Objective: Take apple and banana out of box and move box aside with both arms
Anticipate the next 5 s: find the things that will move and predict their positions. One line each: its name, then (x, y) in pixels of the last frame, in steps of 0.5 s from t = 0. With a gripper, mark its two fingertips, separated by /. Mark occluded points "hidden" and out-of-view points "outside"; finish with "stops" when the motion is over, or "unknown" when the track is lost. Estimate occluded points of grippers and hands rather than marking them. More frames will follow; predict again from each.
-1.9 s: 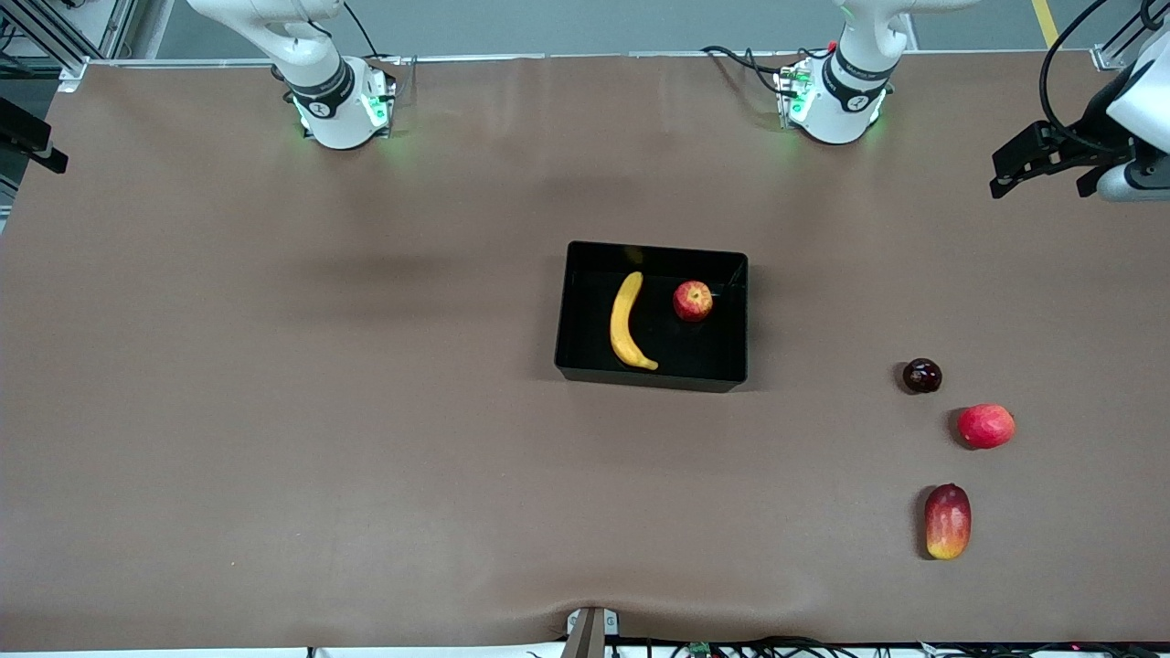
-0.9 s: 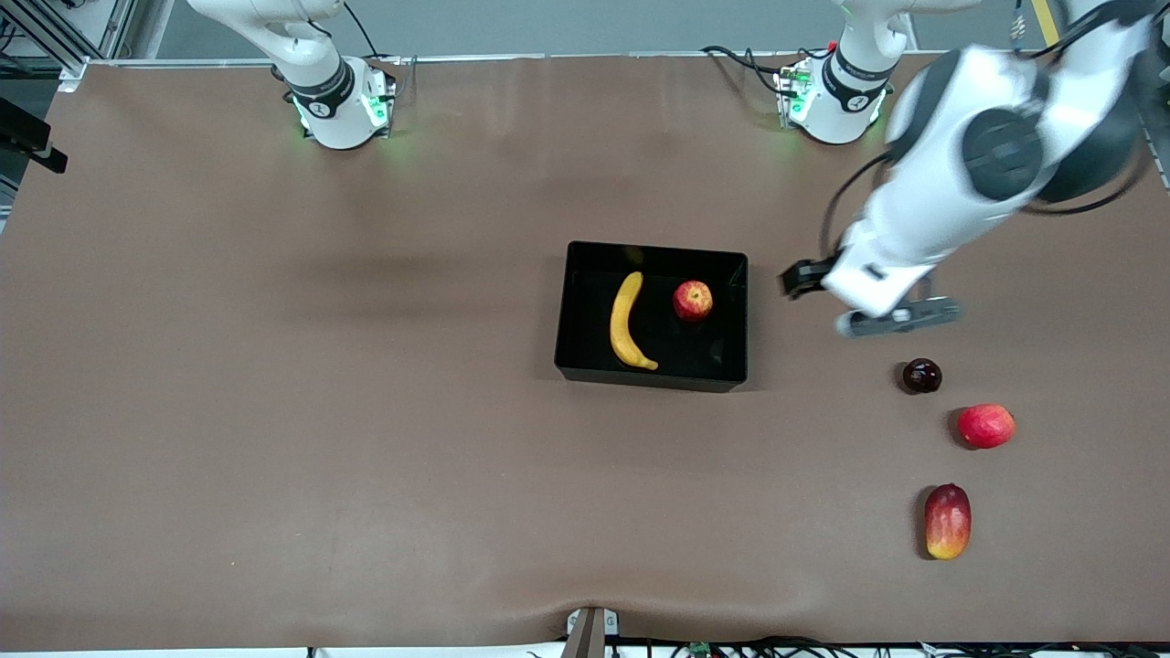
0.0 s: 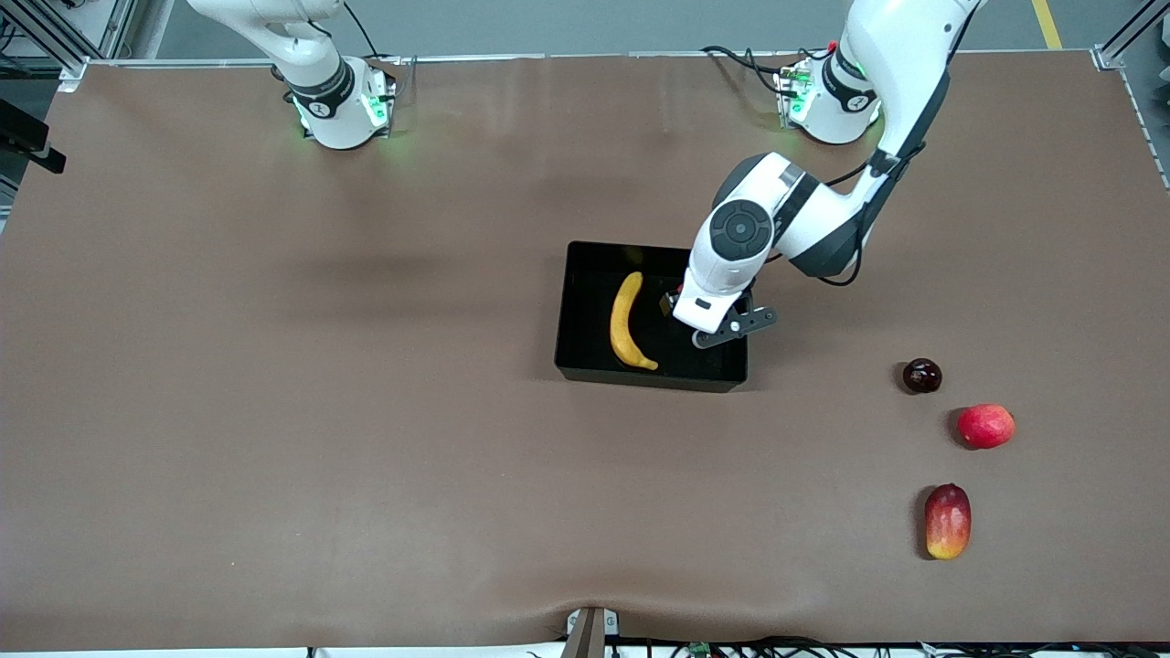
robot's left gripper: (677, 310)/(724, 294) (669, 309)/(713, 293) (671, 311)/(702, 300) (677, 330)/(711, 317) (767, 375)/(808, 363) (862, 417)/(901, 408) (852, 425)/(887, 417) (838, 416)/(875, 408) (833, 419)/(885, 410) (729, 377)/(784, 377) (609, 334)/(660, 335)

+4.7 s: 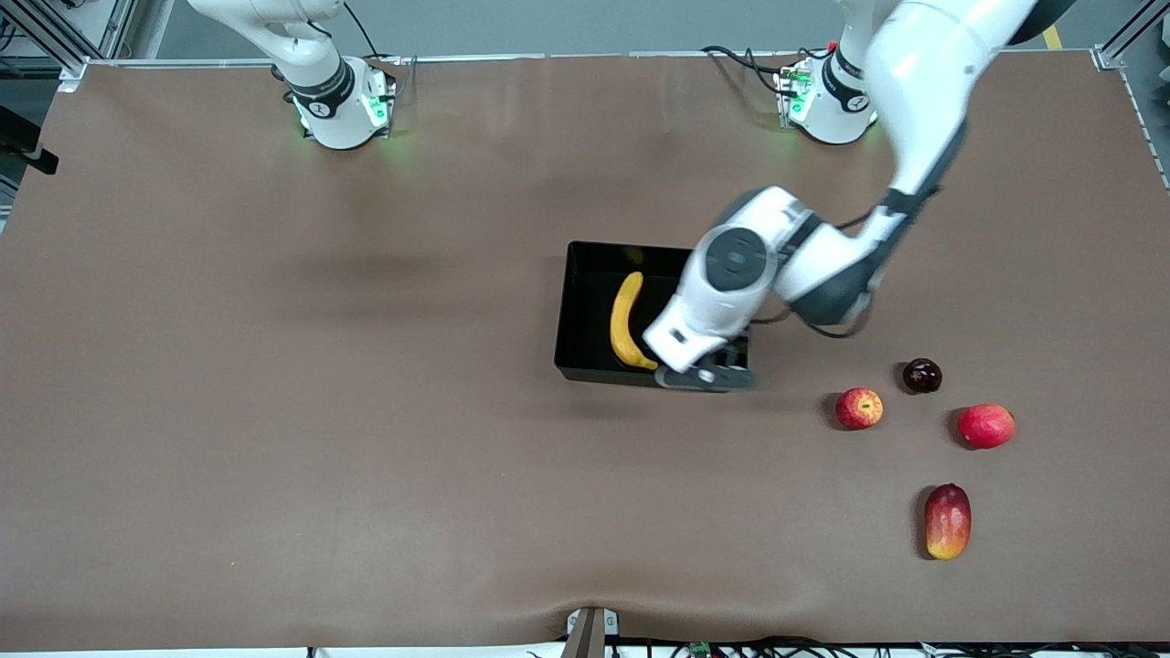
yellow banana: (629, 322) (629, 322) (629, 323) (632, 329) (655, 344) (776, 397) (877, 419) (894, 440) (902, 461) (894, 470) (890, 473)
black rectangular box: (653, 316) (653, 316) (653, 317) (653, 319) (653, 322) (653, 322) (653, 322) (653, 322) (653, 322) (649, 322) (603, 333)
robot's left gripper: (662, 350)/(715, 352) (594, 330)/(643, 330) (599, 330)/(630, 329) (603, 335)/(622, 335) (625, 339)/(646, 338) (744, 391)/(767, 392) (852, 417)/(875, 422) (890, 428)/(909, 439) (886, 447)/(903, 459) (870, 460)/(887, 471) (865, 460)/(910, 484)
robot's right gripper: outside/(54, 167) outside/(56, 170) (8, 195)/(85, 194) (41, 224)/(112, 216) (128, 276)/(185, 261) (273, 305)/(330, 300) (435, 318)/(491, 321) (525, 325)/(576, 328) (543, 331)/(575, 333) (557, 334)/(559, 335) (522, 344)/(524, 344)

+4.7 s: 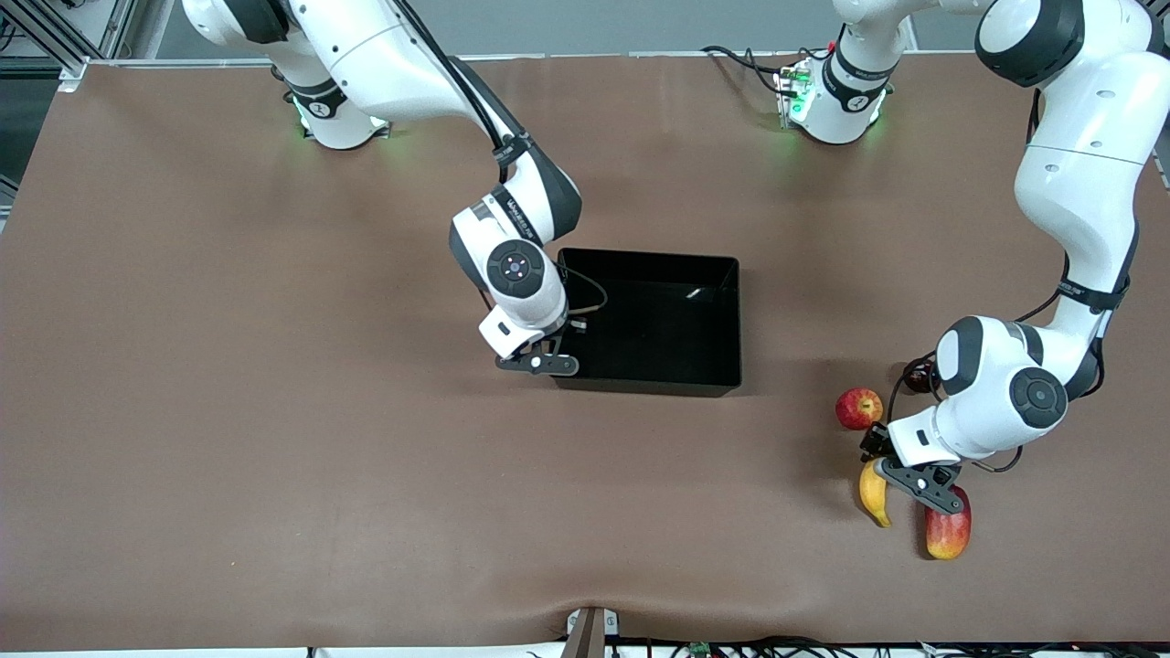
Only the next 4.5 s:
black rectangular box: (645, 322) (562, 344) (410, 338) (261, 332) (251, 318) (260, 307) stops
robot's left gripper: (866, 459)/(893, 475) (878, 460)/(929, 483) (924, 425)/(987, 442) (969, 357)/(1043, 365) (1008, 287)/(1094, 291) (1019, 240)/(1103, 242) (986, 203)/(1069, 202) (987, 212)/(1068, 211) (995, 218)/(1075, 216) (1002, 219)/(1082, 217)
robot's right gripper: (553, 337)/(555, 337) (456, 349)/(458, 350) (262, 358)/(264, 359) (169, 342)/(171, 343) (168, 333)/(170, 333) (180, 328)/(182, 327) (170, 323)/(191, 322) (120, 382)/(173, 372) (106, 443)/(171, 423) (75, 342)/(145, 324)

